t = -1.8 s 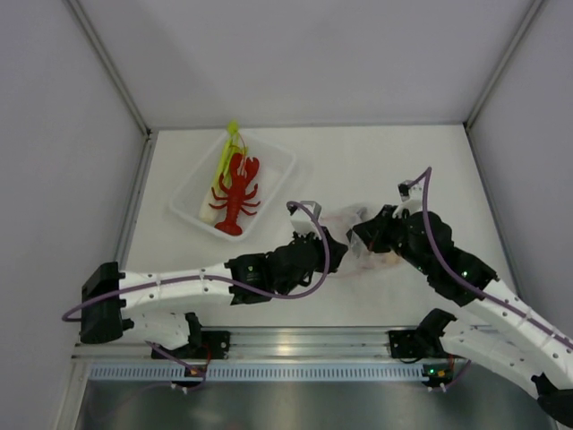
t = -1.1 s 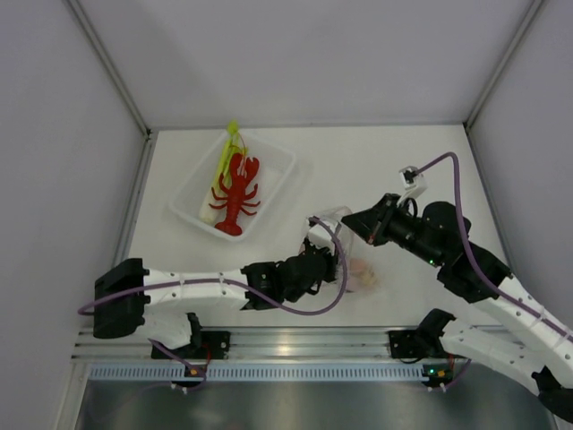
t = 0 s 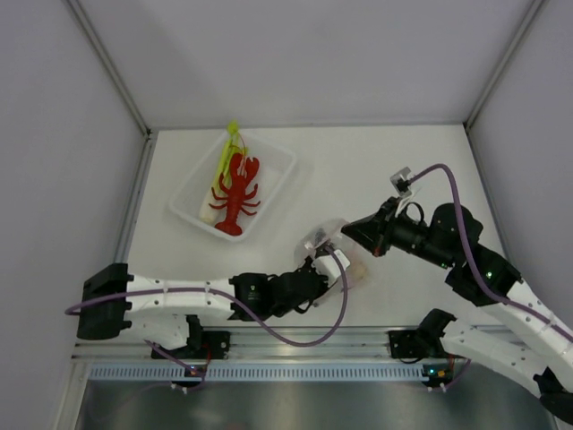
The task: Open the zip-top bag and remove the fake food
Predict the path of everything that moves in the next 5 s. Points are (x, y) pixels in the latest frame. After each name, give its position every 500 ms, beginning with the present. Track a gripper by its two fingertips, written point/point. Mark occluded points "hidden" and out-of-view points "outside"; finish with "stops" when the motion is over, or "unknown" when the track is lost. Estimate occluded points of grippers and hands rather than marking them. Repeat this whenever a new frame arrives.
clear zip-top bag: (331, 258) (325, 261) (327, 253) (339, 258) (339, 260) (325, 257) (288, 247) (281, 259) (290, 260) (299, 257) (306, 257)
beige fake food piece: (357, 271) (349, 290) (341, 291) (357, 284) (361, 285) (345, 288) (283, 272) (287, 289) (299, 287) (306, 285) (308, 286)
gray toy fish: (322, 249) hidden hidden hidden hidden (333, 264) hidden (278, 271) (286, 269) hidden hidden
robot's left gripper: (330, 276)/(330, 276) (315, 264)/(315, 264) (314, 257)/(315, 257) (318, 276)/(323, 279) (324, 281)/(335, 285) (321, 267)/(322, 267) (287, 237)/(287, 237) (279, 259)/(282, 260) (283, 264)/(297, 268) (292, 265)/(307, 270) (300, 271)/(313, 275)
robot's right gripper: (342, 227)/(342, 227) (342, 245)/(342, 245) (341, 243)/(341, 243) (344, 245)/(344, 245) (345, 252)/(345, 252) (337, 246)/(337, 246) (304, 228)/(304, 228) (312, 228)/(312, 228) (326, 229)/(326, 229) (331, 235)/(331, 235) (335, 237)/(335, 237)

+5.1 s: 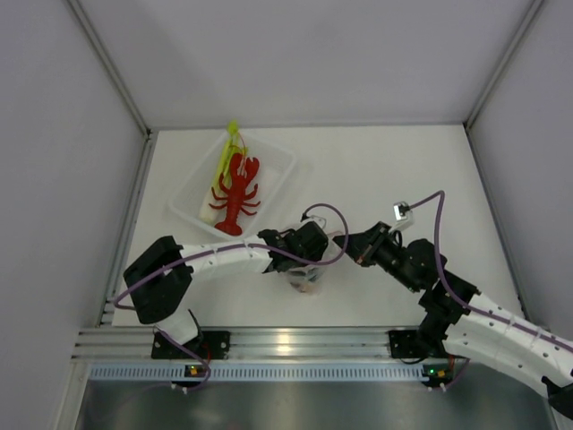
clear zip-top bag: (307, 257) (306, 259) (309, 260) (314, 260) (320, 262) (320, 263) (316, 261) (312, 259) (310, 258) (315, 261) (317, 262)
beige fake food piece: (308, 286) (310, 287) (316, 288) (320, 289) (323, 292) (322, 292) (318, 289) (313, 285) (308, 283) (312, 286) (313, 288)
gray toy fish: hidden (300, 267) (303, 268) (309, 269) (314, 271) (315, 271) (310, 270) (306, 269) stops
robot's left gripper: (299, 271)/(314, 275) (297, 260)/(313, 264) (306, 270)/(316, 273) (313, 272)/(323, 276) (315, 277)/(330, 282) (313, 284)/(332, 292) (314, 289)/(326, 295) (310, 281)/(322, 287) (302, 265)/(315, 270) (310, 276)/(322, 282) (309, 278)/(326, 287)
robot's right gripper: (335, 237)/(335, 237) (333, 237)/(333, 237) (340, 241)/(340, 241) (341, 240)/(341, 240) (342, 241)/(342, 241) (343, 241)/(343, 241) (343, 243)/(343, 243) (343, 239)/(343, 239) (347, 237)/(347, 237) (345, 240)/(345, 240) (348, 245)/(348, 245)

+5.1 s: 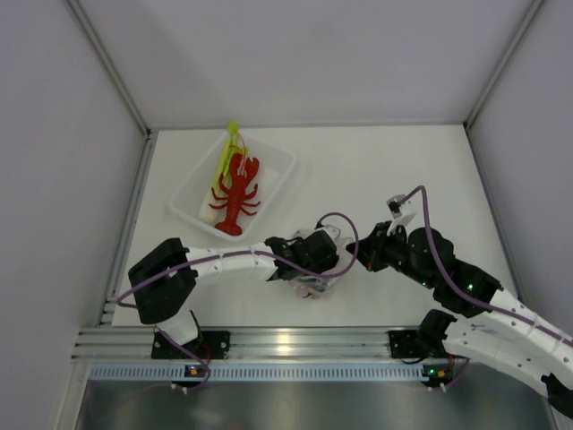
clear zip-top bag: (318, 262) (312, 261) (312, 261) (312, 261) (312, 261) (312, 260) (311, 259) (308, 260) (305, 261) stops
beige fake food piece: (313, 288) (308, 288) (308, 288) (307, 288) (310, 283) (315, 273) (319, 263) (315, 248) hidden hidden hidden
gray toy fish: (306, 268) (302, 267) (301, 267) (301, 267) (300, 266) (300, 263) stops
robot's left gripper: (309, 277)/(325, 285) (305, 270)/(320, 277) (306, 273)/(316, 277) (311, 277)/(311, 277) (310, 270)/(310, 270) (320, 257)/(320, 257) (323, 250)/(323, 250) (320, 238)/(320, 238) (282, 203)/(282, 203) (232, 178)/(232, 178) (227, 195)/(227, 195)
robot's right gripper: (348, 245)/(348, 245) (348, 244)/(348, 244) (350, 246)/(350, 246) (350, 245)/(350, 245) (349, 246)/(349, 246) (334, 241)/(334, 241) (332, 232)/(332, 232) (331, 234)/(331, 234) (326, 242)/(326, 242) (329, 242)/(329, 242) (333, 243)/(333, 243)

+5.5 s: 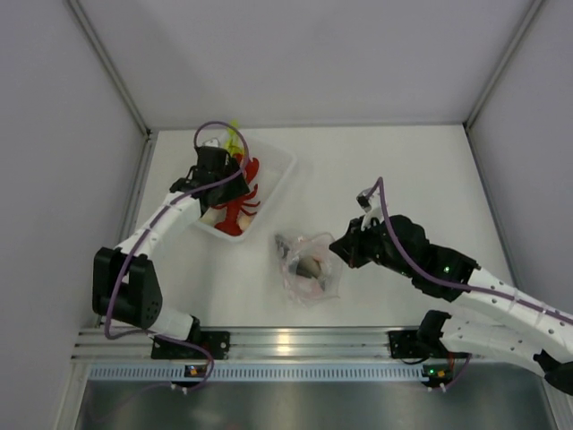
clear zip-top bag: (309, 267) (311, 264) (314, 260) (316, 256) (318, 252) (322, 250) (324, 250) (331, 246) (323, 250) stops
gray toy fish: (301, 263) (302, 261) (304, 259) (304, 255) (307, 251) (314, 251) (315, 253) hidden (324, 264) (327, 265) (333, 262)
robot's left gripper: (228, 196)/(247, 188) (283, 221)/(308, 225) (307, 254)/(333, 263) (331, 252)/(333, 253) (338, 266)/(338, 266) (343, 277)/(343, 277) (334, 284)/(334, 284) (320, 257)/(320, 257) (295, 245)/(295, 245) (309, 258)/(309, 258) (324, 270)/(324, 270)
robot's right gripper: (331, 245)/(331, 244) (330, 241)/(330, 241) (340, 231)/(340, 231) (340, 228)/(340, 228) (338, 221)/(338, 221) (345, 220)/(345, 220) (344, 220)/(344, 220) (341, 221)/(341, 221) (336, 229)/(336, 229) (337, 221)/(337, 221) (338, 217)/(338, 217)

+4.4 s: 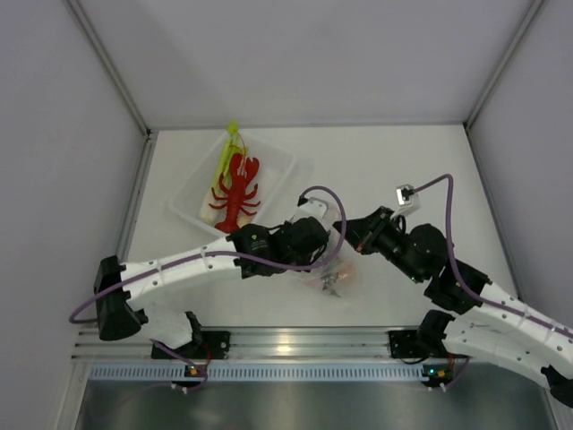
clear zip-top bag: (324, 252) (328, 250) (328, 254) (330, 255) (330, 250) (335, 249) (348, 251) (354, 258) (361, 263) (361, 261) (367, 261)
gray toy fish: (326, 265) (333, 262) (334, 260) (335, 256) (333, 254) (334, 264) (342, 270) (348, 275) (355, 280) (356, 277) (361, 274)
robot's left gripper: (304, 255)/(304, 255) (320, 269)/(320, 269) (336, 282)/(336, 282) (339, 290)/(339, 290) (322, 270)/(322, 270) (325, 253)/(325, 253) (336, 260)/(346, 264) (342, 272)/(355, 276) (346, 276)/(365, 283) (344, 273)/(364, 280) (357, 274)/(378, 282)
robot's right gripper: (336, 222)/(336, 222) (339, 217)/(339, 217) (331, 216)/(331, 216) (336, 222)/(336, 222) (340, 228)/(340, 228) (347, 233)/(347, 233) (360, 238)/(360, 238) (361, 245)/(361, 245) (363, 250)/(363, 250) (363, 252)/(363, 252) (363, 260)/(364, 260)

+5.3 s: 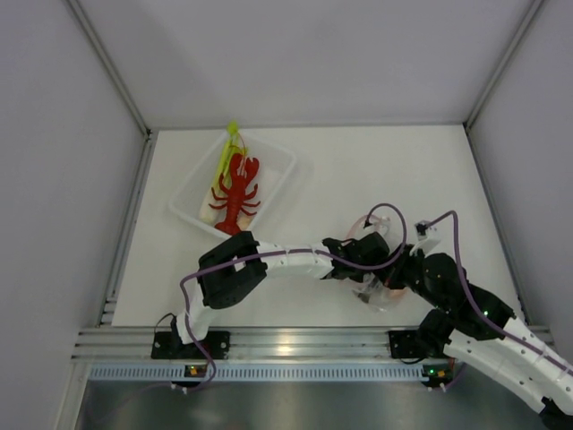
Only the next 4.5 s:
clear zip-top bag: (375, 263) (363, 259) (356, 257) (355, 257) (354, 256) (350, 262) (341, 264) (324, 261) (314, 256) (309, 250)
gray toy fish: (370, 273) (363, 268) (358, 266) (357, 266) (356, 265) hidden hidden hidden hidden hidden
robot's left gripper: (365, 278)/(378, 284) (356, 271)/(369, 275) (333, 271)/(352, 277) (344, 274)/(353, 277) (345, 274)/(350, 275) (339, 285)/(339, 285) (331, 283)/(331, 283) (321, 269)/(321, 269) (310, 248)/(310, 248) (311, 236)/(311, 236)
robot's right gripper: (368, 262)/(368, 262) (367, 262)/(367, 262) (356, 263)/(356, 263) (360, 260)/(360, 260) (360, 260)/(360, 260) (362, 242)/(362, 242) (349, 231)/(349, 231) (345, 225)/(345, 225) (335, 228)/(335, 228) (333, 231)/(333, 231)

